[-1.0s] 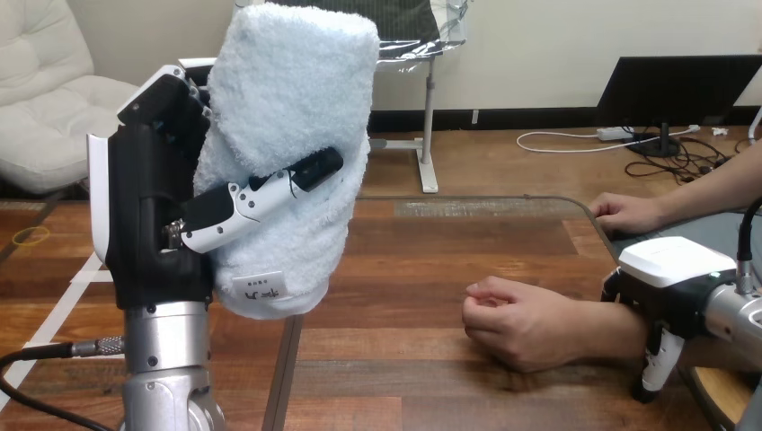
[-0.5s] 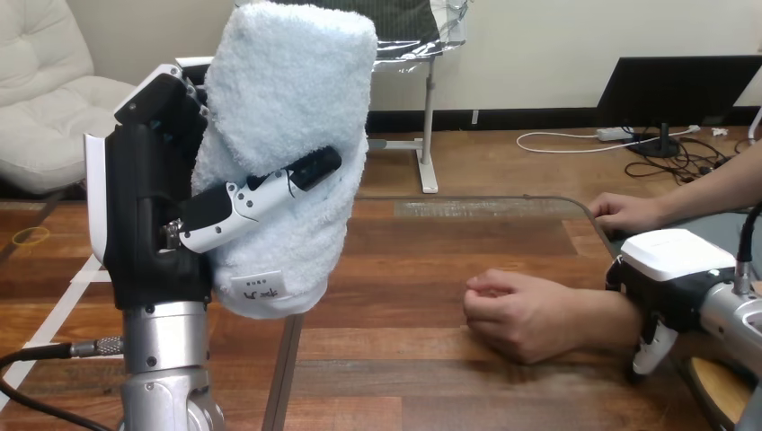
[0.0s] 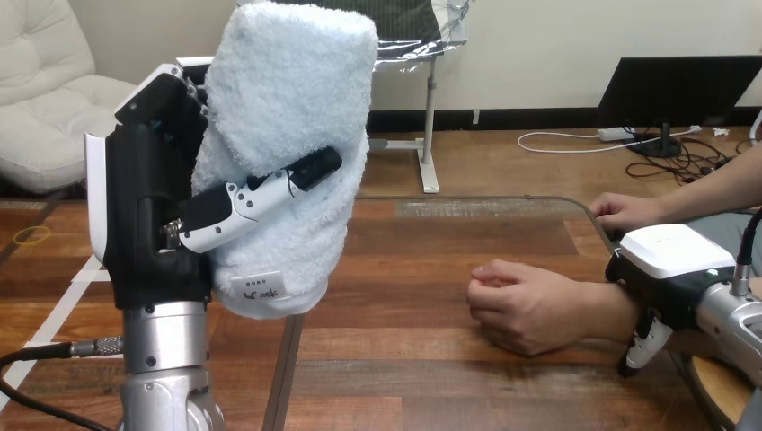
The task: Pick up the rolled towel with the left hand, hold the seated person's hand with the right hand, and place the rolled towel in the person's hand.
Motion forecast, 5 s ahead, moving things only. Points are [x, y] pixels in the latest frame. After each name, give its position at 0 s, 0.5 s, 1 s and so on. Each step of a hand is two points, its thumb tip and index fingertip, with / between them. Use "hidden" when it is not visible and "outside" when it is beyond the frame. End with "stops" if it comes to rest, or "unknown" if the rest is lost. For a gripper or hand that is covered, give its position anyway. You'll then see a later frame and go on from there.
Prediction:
light blue rolled towel: [283, 160] [282, 160] [285, 160] [288, 168] [289, 179] [300, 181] [311, 183] [321, 186] [341, 189] [361, 191] [381, 194]
left robot hand: [337, 156]/[257, 92] [336, 156]/[256, 92] [338, 157]/[258, 92] [339, 162]/[264, 100] [338, 170]/[269, 113] [347, 172]/[280, 116] [356, 174]/[291, 119] [364, 176]/[302, 123] [381, 177]/[321, 128] [397, 177]/[340, 134] [413, 177]/[358, 139]
right robot hand: [624, 373]/[608, 281] [621, 372]/[609, 280] [617, 368]/[608, 277] [611, 360]/[607, 268] [600, 345]/[602, 254] [592, 334]/[596, 244] [584, 323]/[591, 235] [576, 312]/[585, 226] [573, 306]/[583, 221] [569, 301]/[581, 217] [566, 295]/[579, 212]
human hand on the left: [473, 274]/[470, 294] [474, 269]/[467, 288] [475, 262]/[457, 280] [473, 246]/[441, 274] [467, 227]/[432, 256] [456, 220]/[427, 253] [445, 213]/[421, 250] [435, 206]/[416, 248] [433, 207]/[411, 248] [431, 208]/[406, 248] [429, 208]/[401, 249]

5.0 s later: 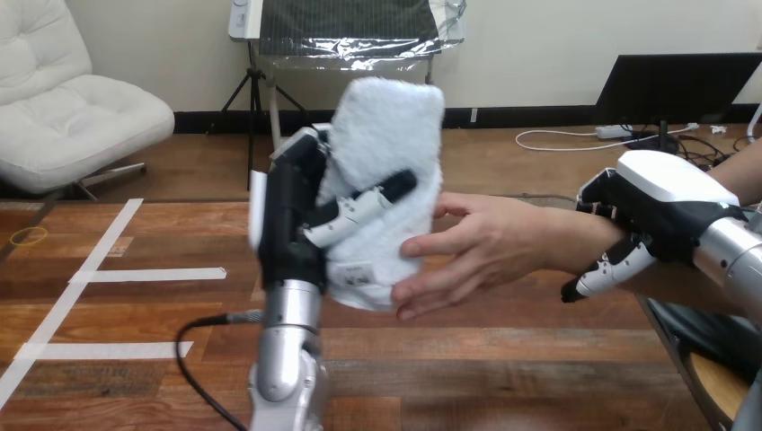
light blue rolled towel: [381, 194] [392, 203] [401, 212] [399, 216] [402, 216] [410, 212] [421, 202] [433, 193] [436, 182] stops
left robot hand: [413, 177]/[358, 139] [422, 185]/[372, 151] [429, 193]/[383, 161] [428, 198]/[381, 166] [432, 198]/[384, 165] [436, 192]/[391, 156] [439, 178]/[401, 136] [443, 164]/[411, 116] [391, 125]/[392, 76] [351, 119]/[373, 73] [328, 127]/[351, 80]
right robot hand: [566, 295]/[579, 212] [556, 295]/[569, 215] [547, 294]/[560, 217] [545, 294]/[558, 217] [545, 294]/[558, 217] [546, 294]/[560, 217] [548, 294]/[563, 219] [550, 294]/[567, 220] [545, 273]/[547, 199] [539, 264]/[537, 191] [542, 244]/[541, 184]
human hand on the left: [429, 208]/[401, 249] [430, 216]/[389, 248] [431, 222]/[379, 248] [430, 224]/[381, 251] [432, 224]/[385, 251] [439, 222]/[391, 247] [448, 218]/[402, 240] [458, 214]/[412, 233] [464, 206]/[414, 228] [466, 209]/[413, 227] [466, 213]/[415, 233]

